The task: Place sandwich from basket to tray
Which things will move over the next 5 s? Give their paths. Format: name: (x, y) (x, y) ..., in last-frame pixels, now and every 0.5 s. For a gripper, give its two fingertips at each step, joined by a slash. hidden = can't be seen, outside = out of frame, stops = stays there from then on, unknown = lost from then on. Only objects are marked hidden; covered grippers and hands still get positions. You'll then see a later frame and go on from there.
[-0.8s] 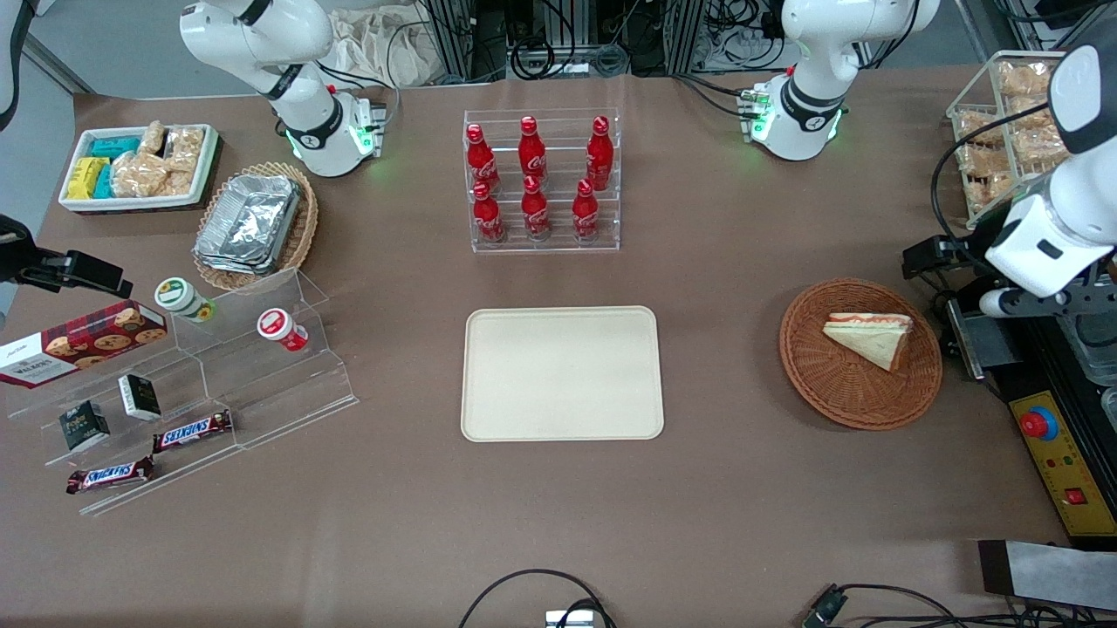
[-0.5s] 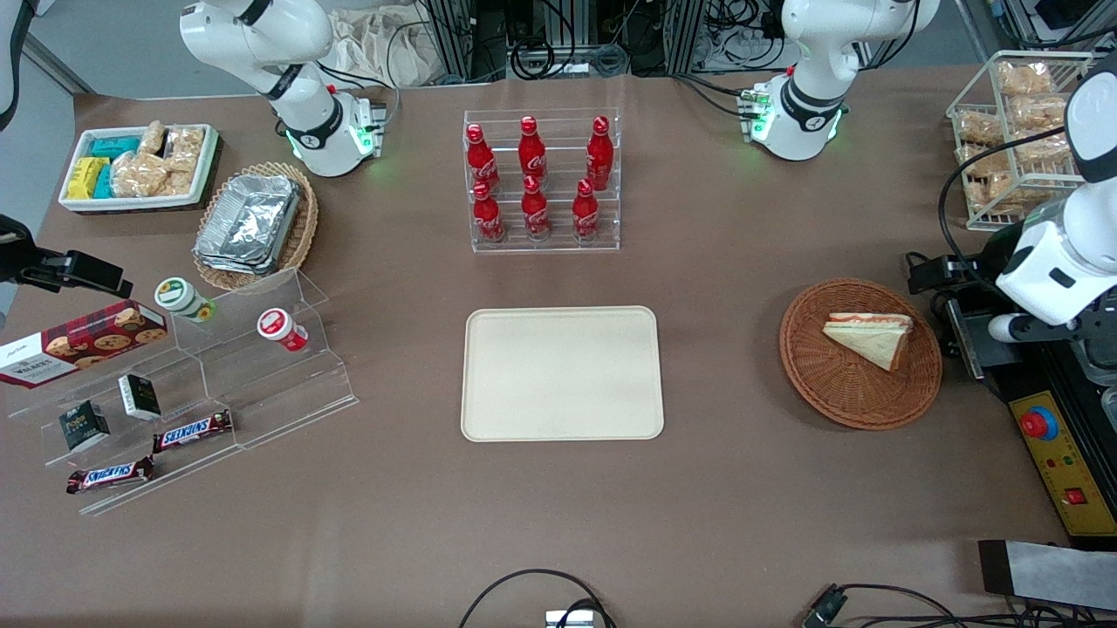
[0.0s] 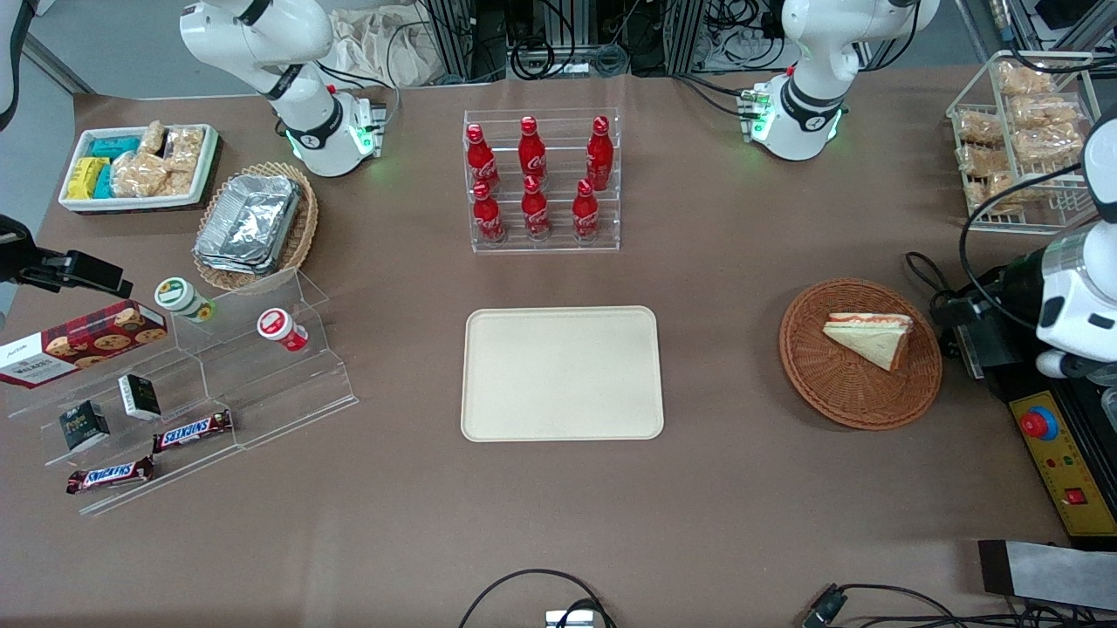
triangular sandwich: (873, 337) (873, 337) (873, 334) (873, 330) (872, 328) (870, 334) (870, 337) (871, 337) (871, 334) (868, 337) (814, 343)
gripper: (937, 317)/(994, 291) (936, 356)/(975, 323) (897, 339)/(927, 306) (893, 328)/(920, 294) (874, 336)/(900, 302) (866, 368)/(892, 332) (883, 360)/(915, 323) (889, 344)/(920, 307) (881, 341)/(909, 305) (878, 354)/(890, 328) (892, 345)/(902, 330)

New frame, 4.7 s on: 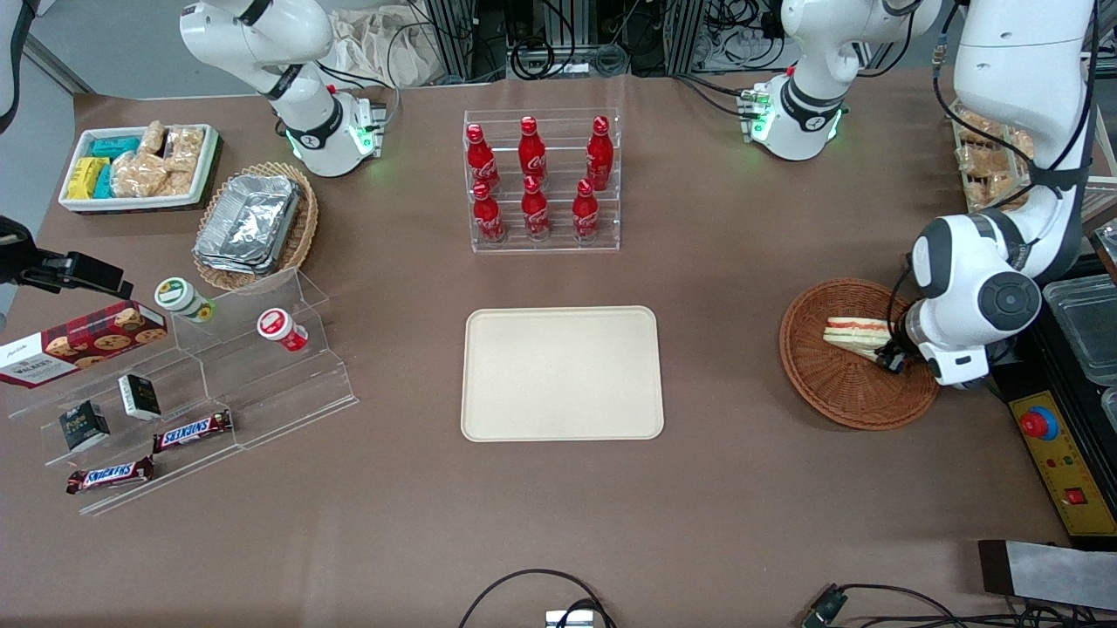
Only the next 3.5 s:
triangular sandwich: (866, 338) (784, 346) (702, 354) (627, 362) (628, 370) (627, 377) stops
gripper: (881, 352)/(890, 334) (888, 345)/(896, 335) (732, 362)/(742, 355) (624, 383)/(633, 379) (613, 386)/(644, 375) (639, 373)/(689, 354) (749, 318)/(807, 303) (844, 265)/(907, 260)

